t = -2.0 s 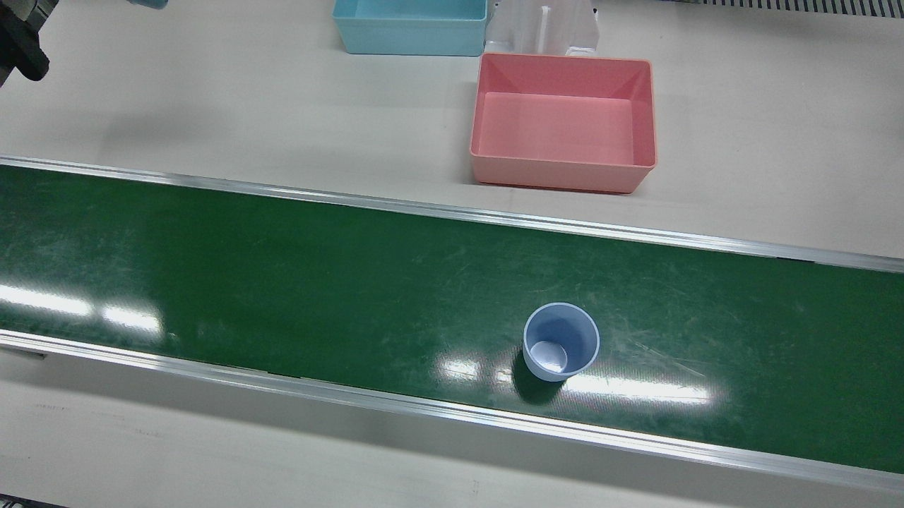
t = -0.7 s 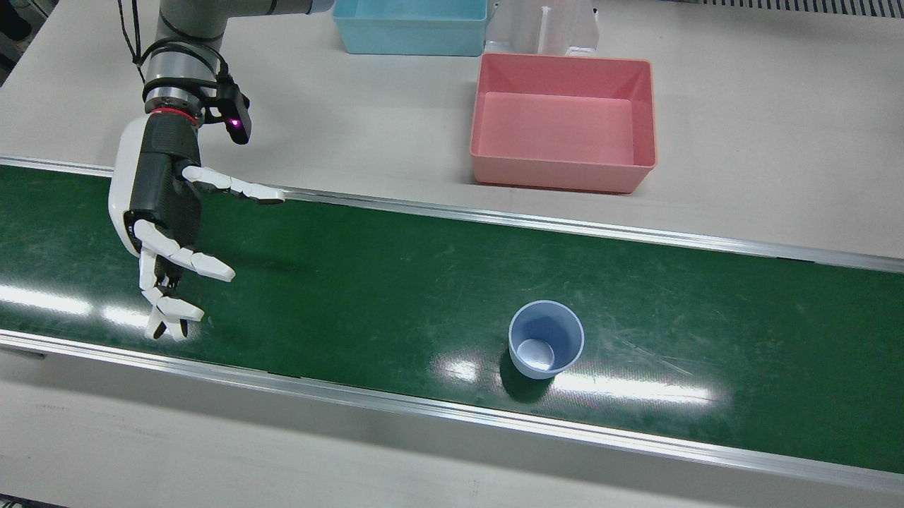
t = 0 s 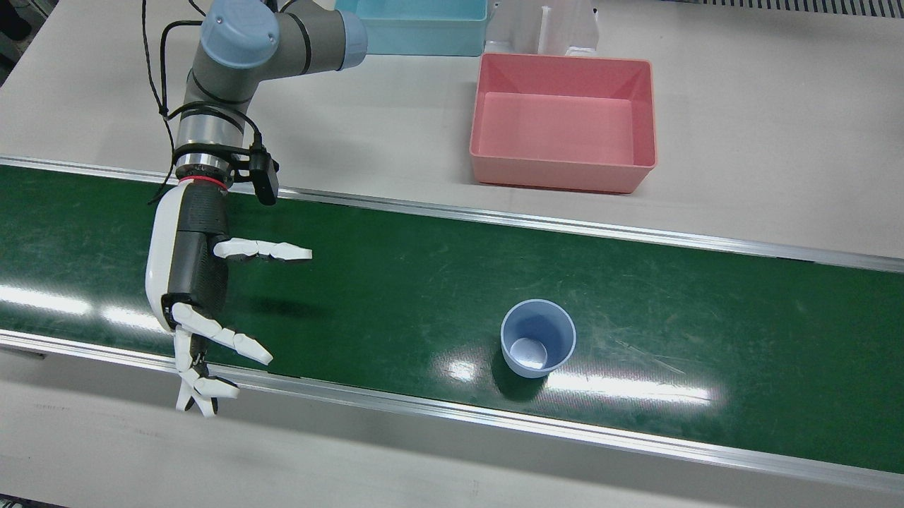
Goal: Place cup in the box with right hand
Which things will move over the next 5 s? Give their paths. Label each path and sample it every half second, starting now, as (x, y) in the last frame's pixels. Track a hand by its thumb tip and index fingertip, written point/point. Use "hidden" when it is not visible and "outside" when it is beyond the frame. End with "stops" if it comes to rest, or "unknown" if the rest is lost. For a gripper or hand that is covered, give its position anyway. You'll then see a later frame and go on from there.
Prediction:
blue plastic cup: (537, 337) (532, 337) (526, 336) (521, 335) (516, 334) (510, 333) (504, 333) (498, 332) (493, 332) (487, 331) (482, 330)
white five-fingered robot hand: (311, 254)/(270, 360) (345, 262)/(306, 379) (378, 268)/(342, 395) (402, 257)/(372, 384) (418, 248)/(392, 375) (406, 247)/(381, 372) (404, 250)/(377, 373) (404, 254)/(376, 374) stops

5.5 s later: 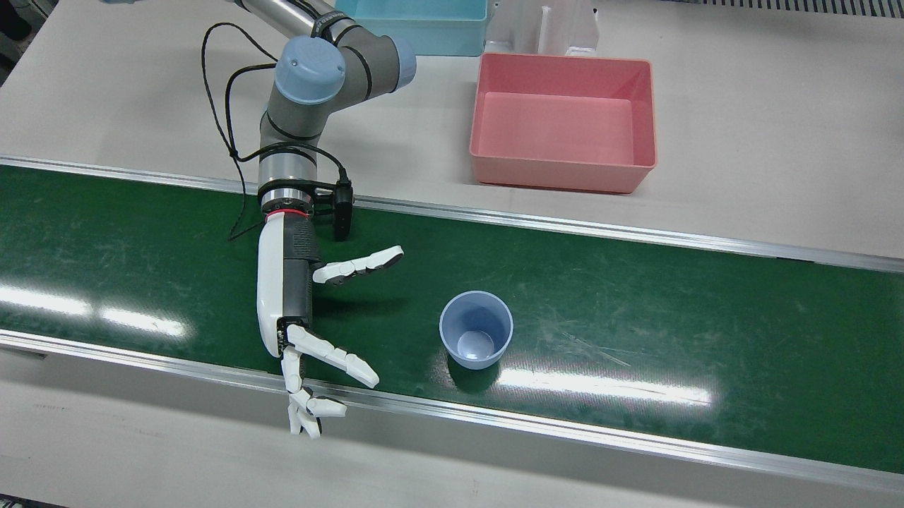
blue plastic cup: (476, 329) (470, 328) (464, 327) (459, 326) (454, 326) (449, 325) (443, 324) (437, 324) (431, 323) (426, 322) (421, 321)

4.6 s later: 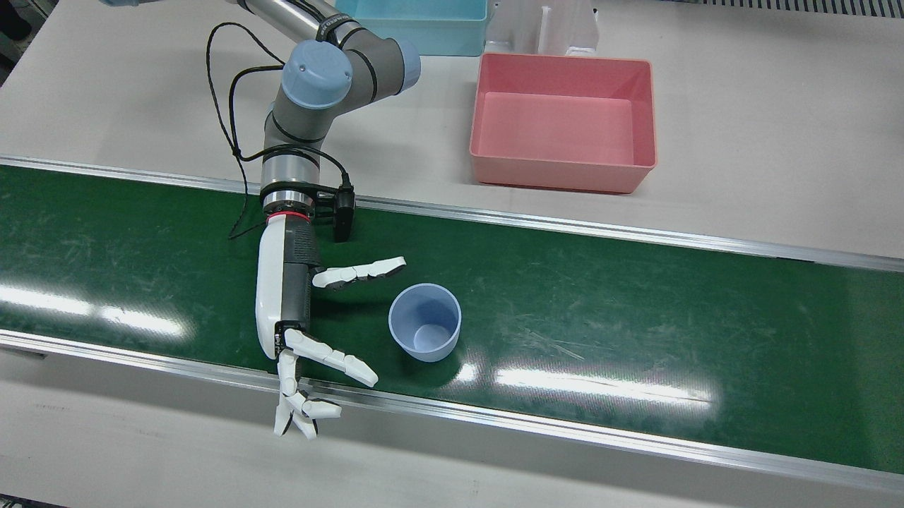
blue plastic cup: (425, 322) (420, 321) (414, 321) (409, 320) (403, 320) (398, 319) (393, 318) (389, 317) (384, 316) (379, 315) (375, 313)

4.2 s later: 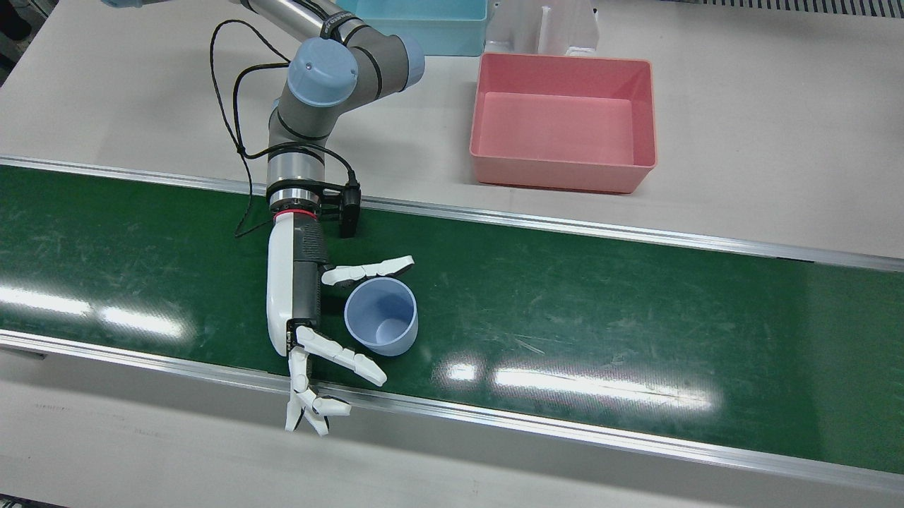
blue plastic cup: (381, 316) (377, 314) (373, 312) (368, 308) (372, 276) (441, 193) (505, 116) (529, 94) (549, 78) (559, 88) (570, 97)
white five-fingered robot hand: (412, 260)/(384, 381) (411, 269)/(384, 372) (409, 279)/(383, 363) (406, 286)/(381, 350) (407, 262)/(390, 304) (464, 175)/(468, 210) (516, 95)/(541, 123) (537, 71)/(563, 96) (554, 51)/(582, 80) (561, 48)/(590, 103) (567, 45)/(597, 123)

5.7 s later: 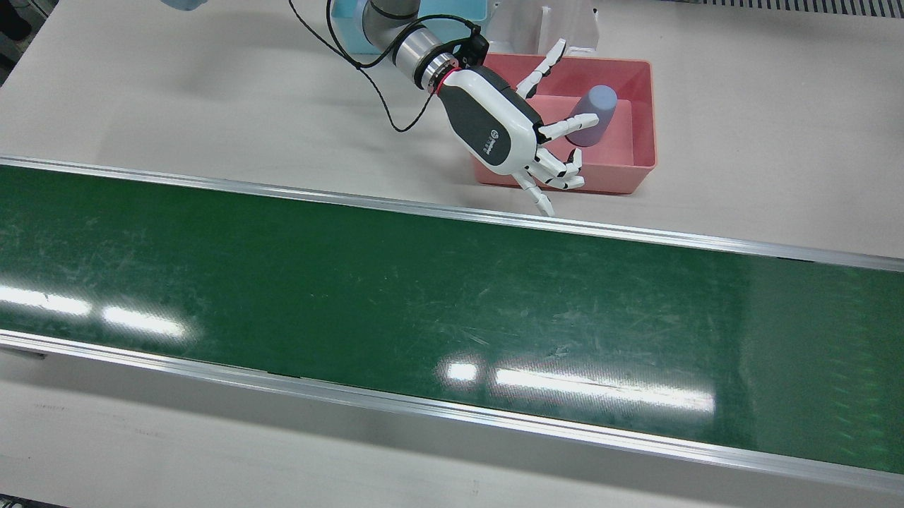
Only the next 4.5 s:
white five-fingered robot hand: (564, 41)/(597, 120) (481, 105)/(508, 149) (399, 169)/(419, 177) outside outside outside outside outside outside outside

